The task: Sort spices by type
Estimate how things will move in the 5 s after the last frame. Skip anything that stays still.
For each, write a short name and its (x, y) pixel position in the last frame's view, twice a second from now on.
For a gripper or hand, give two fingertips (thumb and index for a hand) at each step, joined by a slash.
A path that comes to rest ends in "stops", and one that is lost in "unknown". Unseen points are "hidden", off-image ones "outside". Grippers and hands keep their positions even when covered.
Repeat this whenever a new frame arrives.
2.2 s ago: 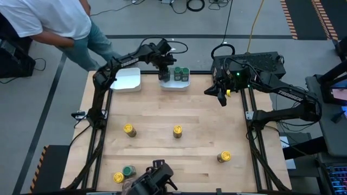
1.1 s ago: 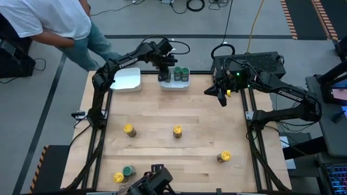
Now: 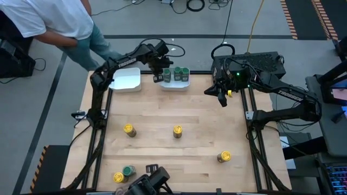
human hand: (137, 190)/(143, 178) (138, 191)/(144, 180) (141, 189)/(145, 177) outside outside outside outside outside outside outside (149, 186)/(151, 172)
robot's left gripper: (162, 74)/(162, 74) (161, 76)/(161, 76) (165, 69)/(165, 72) (164, 66)/(170, 72) (164, 65)/(171, 70) (164, 66)/(172, 71) (165, 69)/(172, 74) (164, 69)/(172, 74) (165, 70)/(170, 73) (166, 69)/(169, 75) (169, 70)/(168, 76)

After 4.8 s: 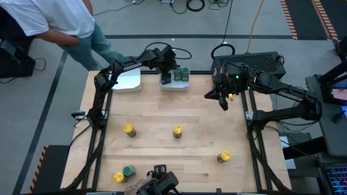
human hand: (147, 187)/(151, 173) (150, 185)/(152, 170) (148, 185)/(151, 170) (143, 182)/(144, 167) outside outside outside outside outside outside outside
robot's left gripper: (168, 70)/(169, 76) (168, 69)/(167, 76) (168, 68)/(168, 78) (167, 61)/(169, 72) (160, 64)/(169, 69) (160, 63)/(170, 67) (160, 67)/(171, 69) stops

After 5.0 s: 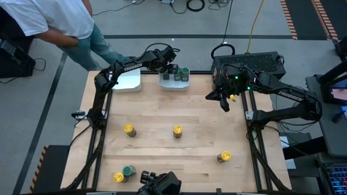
human hand: outside outside outside (147, 188)/(148, 176) (147, 186)/(150, 173) (145, 184)/(149, 171) (146, 183)/(149, 169) (146, 182)/(148, 167) (144, 181)/(146, 167) (143, 183)/(146, 170) (142, 183)/(147, 171)
robot's left gripper: (162, 69)/(170, 70) (162, 68)/(169, 70) (165, 69)/(169, 73) (167, 69)/(169, 75) (169, 68)/(170, 74) (167, 67)/(167, 74) (167, 67)/(167, 73) (166, 65)/(166, 74) (163, 65)/(163, 75) (163, 68)/(164, 72) (165, 69)/(165, 69)

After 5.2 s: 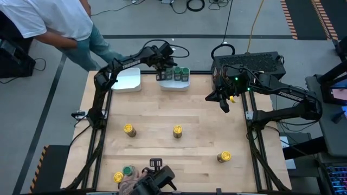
robot's left gripper: (164, 68)/(164, 69) (163, 69)/(163, 70) (166, 68)/(166, 68) (165, 74)/(165, 74) (168, 74)/(168, 74) (168, 72)/(168, 73) (160, 76)/(160, 76) (138, 102)/(138, 102) (129, 145)/(129, 145) (130, 162)/(130, 168) (132, 162)/(134, 177)
robot's right gripper: (205, 99)/(205, 99) (205, 99)/(205, 99) (205, 99)/(205, 99) (205, 99)/(205, 99) (205, 99)/(205, 99) (205, 99)/(205, 99) (204, 98)/(204, 98) (200, 102)/(200, 102) (193, 117)/(193, 117) (192, 126)/(192, 126) (193, 129)/(193, 129)

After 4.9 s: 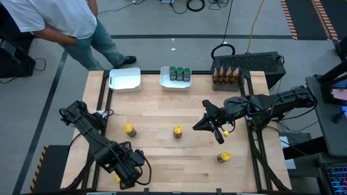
green-capped spice jar: hidden hidden hidden hidden hidden hidden hidden (143, 133) (155, 96) (159, 88) (163, 81)
robot's left gripper: (132, 162)/(133, 176) (131, 166)/(132, 180) (127, 165)/(130, 179) (127, 165)/(130, 178) (128, 163)/(130, 176) (128, 165)/(130, 174) (129, 159)/(130, 168) (140, 128)/(141, 137) (152, 83)/(152, 92) (160, 61)/(159, 69) (164, 66)/(162, 73)
robot's right gripper: (193, 129)/(193, 129) (194, 129)/(194, 129) (196, 137)/(196, 137) (196, 136)/(196, 136) (196, 135)/(196, 135) (196, 134)/(196, 134) (195, 133)/(195, 133) (193, 125)/(193, 125) (196, 101)/(196, 101) (198, 84)/(198, 84) (200, 83)/(200, 83)

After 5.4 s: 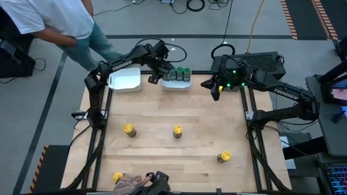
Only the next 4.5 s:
green-capped spice jar: (166, 75) (167, 76) (168, 77) (171, 79) (175, 80) stops
human hand: (144, 189)/(150, 177) (148, 189)/(154, 175) (150, 189)/(155, 175) (149, 190)/(153, 177) (153, 193)/(156, 182) (155, 193)/(158, 182) (156, 193)/(158, 181) (157, 192)/(159, 180) (156, 193)/(158, 182) (156, 193)/(158, 185)
robot's left gripper: (166, 70)/(163, 77) (166, 74)/(163, 80) (169, 72)/(165, 80) (168, 72)/(167, 80) (173, 75)/(174, 83) (173, 77)/(175, 85) (174, 77)/(176, 85) (174, 78)/(176, 86) (175, 81)/(175, 84) (175, 82)/(175, 83)

